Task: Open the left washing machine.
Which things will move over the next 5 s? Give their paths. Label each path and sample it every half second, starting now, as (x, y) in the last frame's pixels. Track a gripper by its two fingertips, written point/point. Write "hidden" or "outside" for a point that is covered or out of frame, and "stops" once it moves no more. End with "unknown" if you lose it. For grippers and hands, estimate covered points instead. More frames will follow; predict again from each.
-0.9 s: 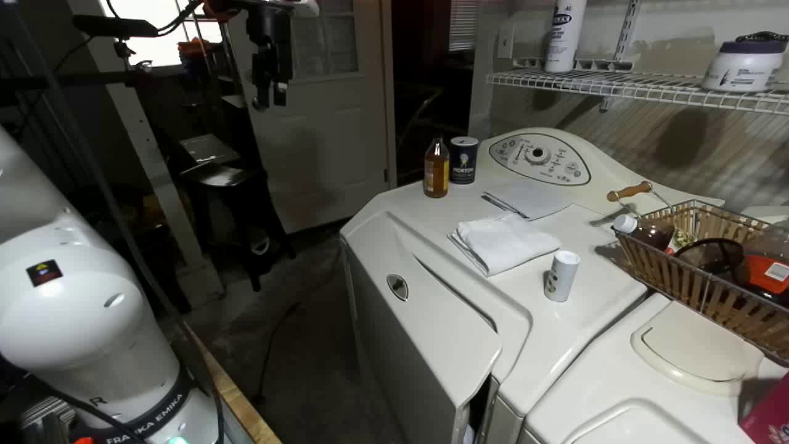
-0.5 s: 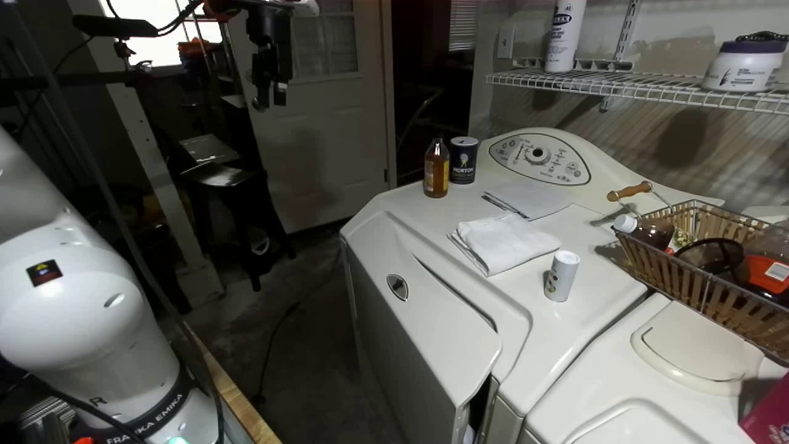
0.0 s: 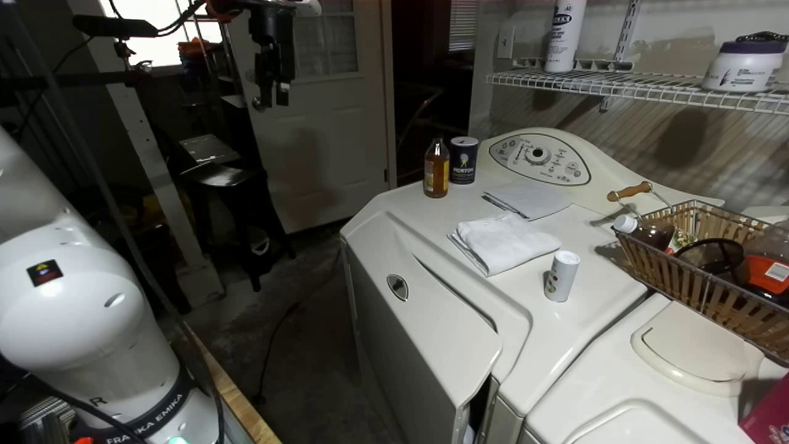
white washing machine door: (413, 328) (413, 328) (413, 328) (413, 328) (413, 328) (413, 328) (413, 328) (413, 328) (413, 328) (408, 331) (393, 336)
gripper: (284, 105)/(270, 107) (343, 129)/(330, 123) (393, 200)/(379, 183) (406, 268)/(394, 242) (406, 266)/(394, 240) (433, 276)/(418, 250) (467, 292)/(448, 264) (475, 308)/(454, 280) (482, 320)/(459, 291) (473, 326)/(451, 297) (447, 336)/(428, 304)

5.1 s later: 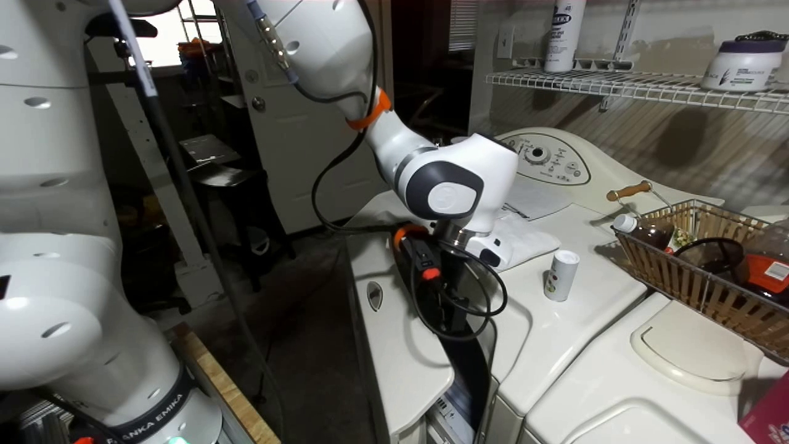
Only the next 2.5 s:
white washing machine door: (388, 338) (369, 341) (350, 344) (343, 345) stops
gripper: (437, 336)/(419, 304) (419, 331)/(405, 298) (428, 325)/(413, 293) (447, 317)/(429, 287) (460, 280)/(435, 254) (457, 211)/(427, 188)

